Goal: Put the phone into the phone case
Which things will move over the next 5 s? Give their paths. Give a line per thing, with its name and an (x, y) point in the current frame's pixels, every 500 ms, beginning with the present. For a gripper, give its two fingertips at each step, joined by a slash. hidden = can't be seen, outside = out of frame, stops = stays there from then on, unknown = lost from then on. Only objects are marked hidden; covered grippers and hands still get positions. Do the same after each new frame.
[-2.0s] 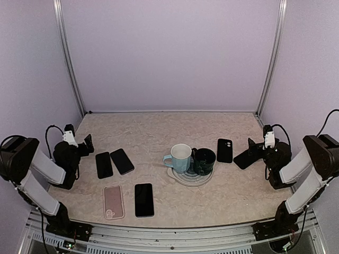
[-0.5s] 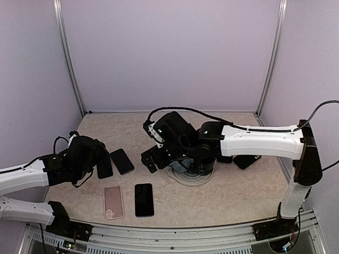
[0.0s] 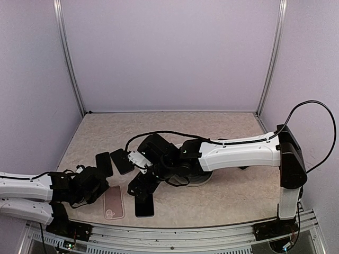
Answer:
pink phone case: (113, 202) (113, 202) (115, 202) (129, 192) (155, 203) (160, 199) (156, 193) (161, 159) (165, 125) (164, 133) (177, 171)
robot's left gripper: (98, 190)/(107, 182) (101, 199)/(109, 194) (106, 198)/(107, 198) (122, 181)/(122, 181) (154, 190)/(154, 190) (160, 185)/(160, 185) (156, 172)/(160, 177) (109, 117)/(126, 119) (128, 118)/(144, 121) (146, 123)/(147, 123) (167, 156)/(168, 156)
robot's right gripper: (129, 192)/(143, 175) (135, 193)/(148, 176) (143, 183)/(157, 165) (153, 151)/(167, 136) (172, 179)/(175, 165) (171, 184)/(171, 177) (169, 178)/(169, 177) (185, 132)/(185, 132) (188, 125)/(188, 125) (187, 132)/(187, 129) (183, 152)/(188, 138)

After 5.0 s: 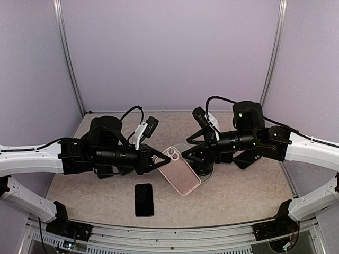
pink phone case: (177, 171) (178, 185) (179, 198) (180, 207) stops
robot's left gripper: (168, 158)/(169, 159) (168, 164)/(169, 165) (129, 148)/(147, 147) (118, 157)/(138, 154) (100, 164)/(119, 155) (95, 170)/(114, 160) (96, 167)/(115, 158) (95, 166)/(114, 157) (100, 168)/(119, 159) (100, 170)/(118, 162) (97, 169)/(115, 160)
robot's right gripper: (183, 155)/(187, 141) (178, 164)/(179, 163) (182, 193)/(183, 193) (176, 197)/(183, 194) (138, 197)/(158, 185) (129, 206)/(149, 194) (140, 213)/(158, 201) (142, 210)/(155, 199) (145, 203)/(157, 194) (134, 206)/(153, 192) (139, 210)/(154, 198)

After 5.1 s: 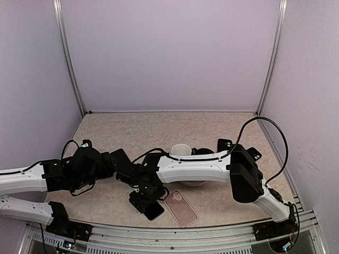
black smartphone: (147, 204) (148, 204) (149, 205) (149, 205) (149, 205) (148, 207) (142, 209) (123, 207) stops
robot's left gripper: (97, 169)/(115, 160) (98, 170)/(117, 162) (101, 171)/(118, 164) (116, 191)/(127, 187) (132, 192)/(137, 191) (130, 195)/(135, 194) (124, 189)/(131, 188) (111, 181)/(123, 179) (104, 202)/(114, 194) (112, 203)/(119, 195) (115, 199)/(121, 191)
robot's right gripper: (140, 210)/(154, 199) (145, 206)/(158, 196) (138, 202)/(153, 190) (142, 212)/(159, 197) (143, 212)/(157, 200) (143, 213)/(157, 200) (146, 212)/(156, 203) (149, 218)/(160, 206) (132, 198)/(142, 190) (124, 200)/(134, 195) (119, 199)/(128, 197)

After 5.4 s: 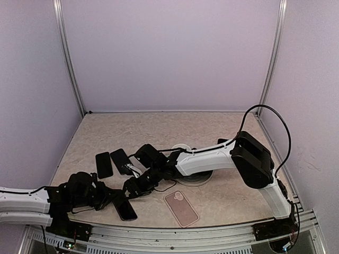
black smartphone: (123, 205) (127, 200) (135, 179) (138, 178) (151, 181) (180, 192) (178, 201) (179, 204) (180, 207) stops
robot's left gripper: (117, 194)/(118, 193) (123, 181)/(124, 180) (130, 161)/(131, 161) (131, 160)/(132, 160) (130, 166)/(138, 160) (125, 169)/(140, 162) stops
robot's right gripper: (121, 198)/(130, 197) (123, 188)/(141, 180) (127, 183)/(146, 170) (128, 181)/(146, 171) (143, 185)/(158, 176) (173, 201)/(187, 190) (168, 207)/(184, 198) (171, 210)/(187, 201) (172, 212)/(188, 203) (171, 214)/(189, 204) (165, 215)/(186, 202)

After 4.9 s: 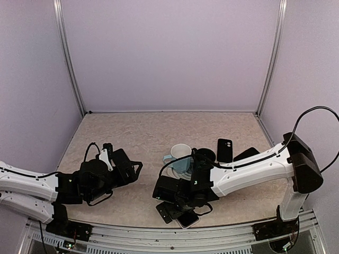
pink phone case: (181, 209) (181, 209) (181, 209) (180, 208) (179, 202) (177, 196) (177, 193) (175, 191) (168, 193) (167, 197) (171, 195)
black smartphone: (181, 208) (181, 208) (181, 208) (180, 207) (179, 202) (177, 196) (177, 193) (175, 191) (169, 194) (168, 198) (171, 196)
robot's left gripper: (125, 170)/(141, 164) (125, 170)/(141, 164) (125, 170)/(141, 164) (126, 170)/(141, 164) (139, 181)/(153, 177) (157, 185)/(168, 182) (165, 185)/(168, 183) (166, 185)/(168, 184) (164, 184)/(166, 188) (164, 192)/(165, 198) (167, 187)/(169, 193)
robot's right gripper: (163, 213)/(184, 201) (171, 216)/(191, 204) (174, 217)/(191, 205) (172, 214)/(187, 204) (172, 208)/(186, 198) (170, 201)/(185, 191) (168, 199)/(182, 189) (166, 200)/(184, 185) (190, 193)/(195, 173) (179, 203)/(178, 181) (171, 196)/(170, 195)

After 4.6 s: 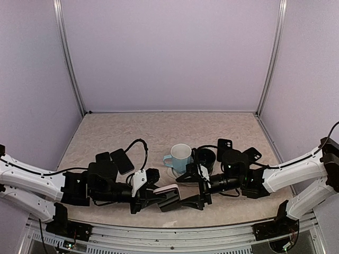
pink phone case: (167, 197) (171, 194) (180, 175) (182, 161) (180, 163) (177, 173) (177, 182) (176, 187) (175, 188) (173, 187) (172, 186)
black smartphone: (168, 199) (172, 196) (180, 176) (182, 163) (180, 165) (177, 175) (177, 184) (176, 188) (175, 189) (173, 188) (172, 187)
robot's left gripper: (164, 192)/(166, 197) (168, 188)/(169, 193) (155, 159)/(164, 188) (168, 171)/(174, 190) (177, 173)/(180, 183) (173, 184)/(174, 186) (172, 192)/(172, 195) (173, 196)/(173, 199) (181, 184)/(183, 187) (174, 188)/(175, 190) (174, 184)/(175, 187)
robot's right gripper: (177, 204)/(176, 182) (171, 197)/(171, 195) (177, 181)/(177, 178) (179, 165)/(178, 162) (176, 166)/(176, 163) (182, 189)/(177, 157) (177, 190)/(171, 168) (176, 181)/(175, 179) (176, 179)/(175, 177) (189, 188)/(184, 158) (188, 185)/(184, 169)

